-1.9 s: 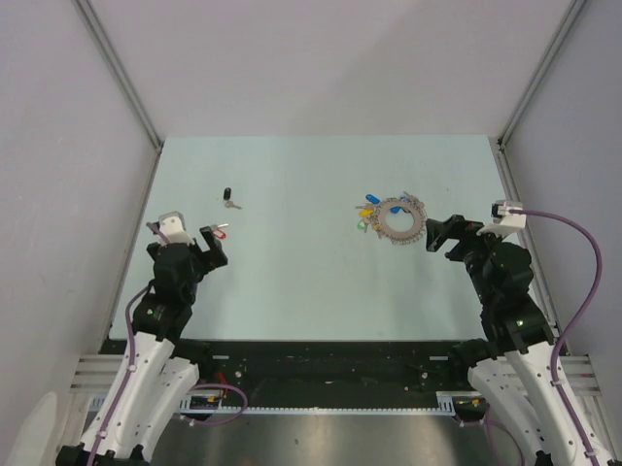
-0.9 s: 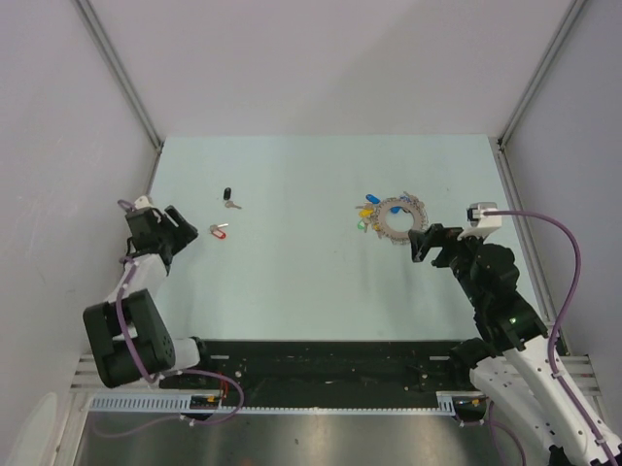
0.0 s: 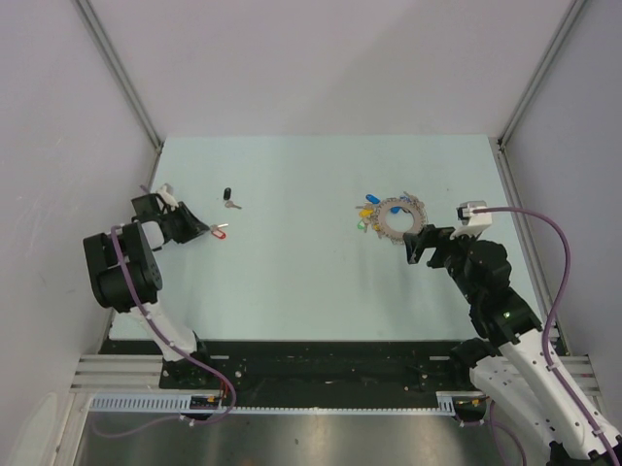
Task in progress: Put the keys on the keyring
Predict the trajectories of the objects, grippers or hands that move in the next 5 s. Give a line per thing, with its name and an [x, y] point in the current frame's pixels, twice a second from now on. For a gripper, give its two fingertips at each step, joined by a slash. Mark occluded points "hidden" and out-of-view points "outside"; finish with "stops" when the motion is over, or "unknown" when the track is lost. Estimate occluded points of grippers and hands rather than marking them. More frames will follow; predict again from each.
key with red tag: [219, 232] [220, 229] [245, 228] [330, 253] [354, 278] [353, 284] [353, 284] [353, 285] [353, 285] [345, 280] [336, 274]
robot's left gripper: [204, 231]/[208, 228] [212, 232]/[212, 232] [243, 222]/[243, 222] [342, 240]/[342, 240] [341, 279]/[342, 280] [326, 275]/[336, 280] [317, 257]/[333, 267] [354, 273]/[360, 278] [350, 280]/[353, 283] [348, 281]/[348, 281] [336, 275]/[336, 275]
robot's right gripper: [405, 234]/[439, 231] [404, 234]/[438, 231] [401, 236]/[435, 231] [399, 236]/[432, 232] [397, 239]/[430, 235] [387, 247]/[418, 242] [379, 261]/[408, 259] [392, 259]/[422, 261] stops

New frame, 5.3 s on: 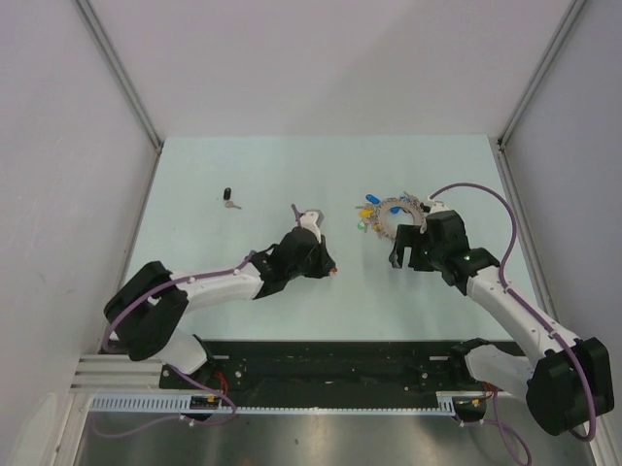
key with red tag: [331, 271] [337, 273] [344, 277] [338, 275] [332, 273] [331, 271] [330, 271] [330, 271] [330, 273] [329, 278] [325, 278]
robot's left gripper: [333, 263]/[333, 263] [325, 254]/[325, 254] [342, 266]/[342, 266] [329, 267]/[329, 267] [322, 258]/[331, 256] [272, 218]/[301, 207] [215, 220]/[251, 216] [203, 226]/[239, 223] stops
robot's right gripper: [391, 258]/[420, 259] [389, 259]/[418, 259] [389, 258]/[418, 258] [388, 260]/[417, 259] [381, 261]/[410, 259] [353, 265]/[376, 259] [326, 260]/[340, 255] [320, 259]/[326, 256] [326, 260]/[326, 260] [319, 268]/[319, 268] [312, 271]/[315, 268]

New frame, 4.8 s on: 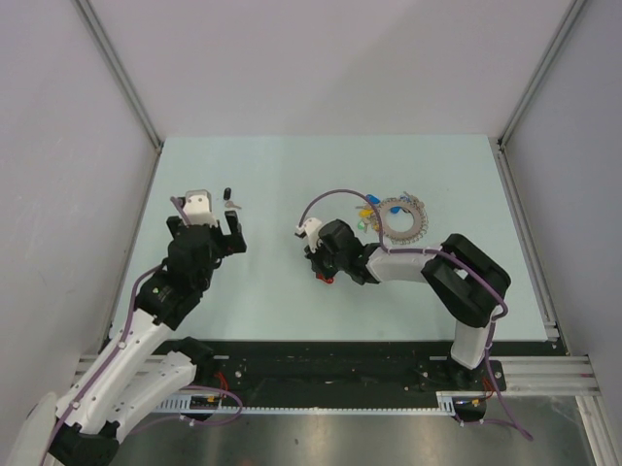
robot's right gripper: [313, 268]/[313, 268] [313, 264]/[326, 252] [378, 240]/[396, 240] [400, 238]/[409, 239] [401, 235]/[405, 235] [398, 235]/[401, 236] [395, 234]/[399, 235] [394, 229]/[399, 230] [390, 233]/[394, 234] [387, 234]/[392, 235] [381, 233]/[387, 234]

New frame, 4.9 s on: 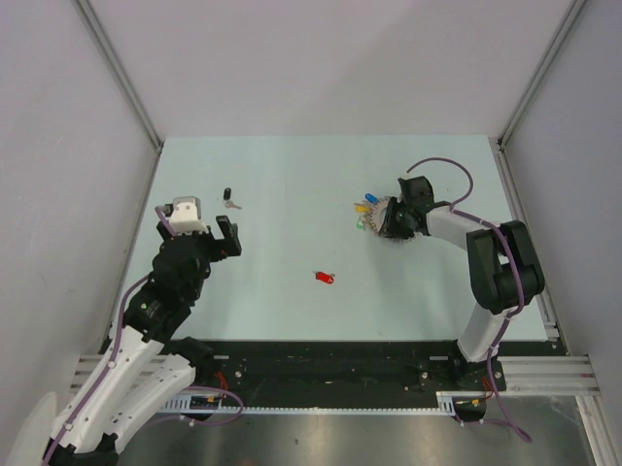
large keyring disc with colored key tags: [389, 217] [389, 217] [388, 217] [388, 217] [389, 216] [391, 213] [385, 216] [367, 219] [348, 212] [337, 229] [326, 251]
robot's left gripper: [197, 228]/[234, 224] [197, 228]/[234, 224] [196, 227]/[233, 224] [196, 227]/[233, 223] [196, 227]/[233, 224] [196, 228]/[233, 224] [206, 224]/[243, 226] [229, 217]/[263, 227] [262, 177]/[292, 203] [300, 185]/[314, 218] [309, 207]/[314, 224]
robot's right gripper: [381, 233]/[387, 234] [380, 231]/[390, 233] [382, 234]/[390, 238] [381, 233]/[386, 237] [385, 234]/[388, 238] [395, 234]/[395, 234] [391, 214]/[391, 214] [378, 191]/[378, 191] [360, 178]/[360, 178] [343, 201]/[343, 201] [331, 218]/[331, 218]

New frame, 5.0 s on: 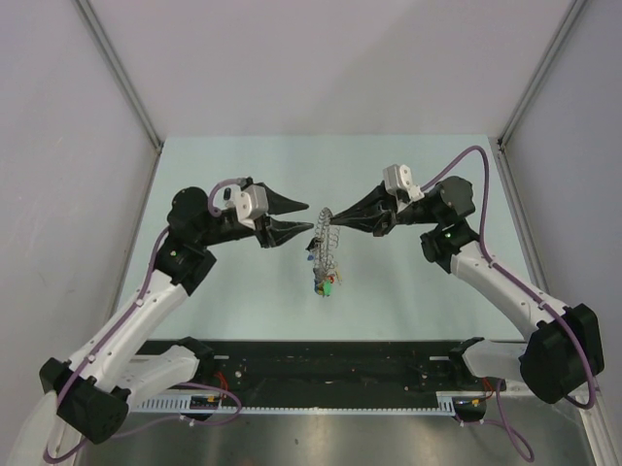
large keyring disc with colored key tags: [326, 251] [327, 246] [326, 246] [323, 246] [322, 245] [325, 245] [317, 242] [288, 240] [254, 254] stops
robot's left gripper: [309, 207]/[314, 224] [319, 215]/[322, 231] [320, 217]/[322, 225] [322, 221]/[323, 224] [323, 224]/[323, 224] [322, 224]/[322, 224] [316, 221]/[316, 221] [277, 222]/[277, 222] [244, 233]/[244, 233] stops
robot's right gripper: [331, 218]/[331, 218] [327, 220]/[327, 220] [325, 220]/[325, 220] [324, 219]/[324, 219] [323, 219]/[323, 219] [324, 214]/[325, 204] [351, 195]/[366, 171] [342, 215]/[361, 190] [324, 251]/[341, 235] [318, 273]/[325, 265] [317, 274]/[320, 270]

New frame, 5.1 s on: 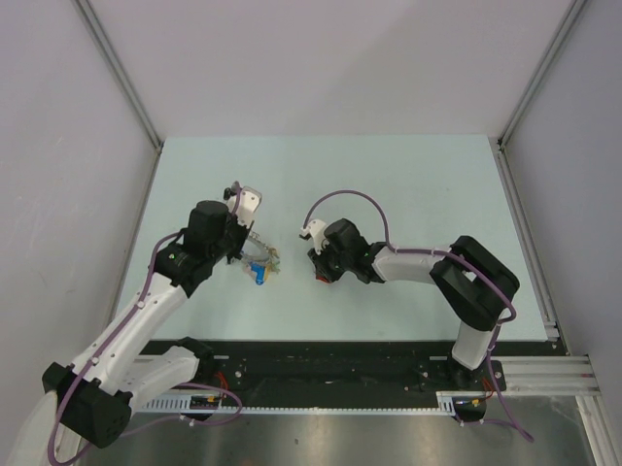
key with red tag: [325, 278] [325, 278] [323, 278] [319, 277] [318, 270] [332, 263] [333, 273] [321, 277] [316, 280] [316, 280] [338, 270]
large keyring disc with colored key tags: [255, 255] [255, 255] [255, 255] [255, 255] [262, 256] [285, 272] [302, 291] [305, 292] [306, 292] [306, 292] [297, 285]
robot's left gripper: [242, 233]/[242, 233] [243, 234]/[243, 234] [243, 234]/[243, 234] [243, 234]/[243, 234] [251, 235]/[251, 235] [282, 257]/[282, 257] [300, 276]/[300, 276] [302, 279]/[302, 279] [303, 280]/[303, 280] [303, 280]/[303, 280] [293, 267]/[293, 267]
robot's right gripper: [317, 273]/[320, 270] [316, 273]/[318, 270] [316, 272]/[317, 271] [315, 271]/[316, 270] [318, 268]/[318, 268] [335, 257]/[335, 257] [335, 269]/[335, 269] [321, 273]/[321, 273] [317, 276]/[317, 276] [317, 276]/[317, 276] [340, 265]/[340, 265]

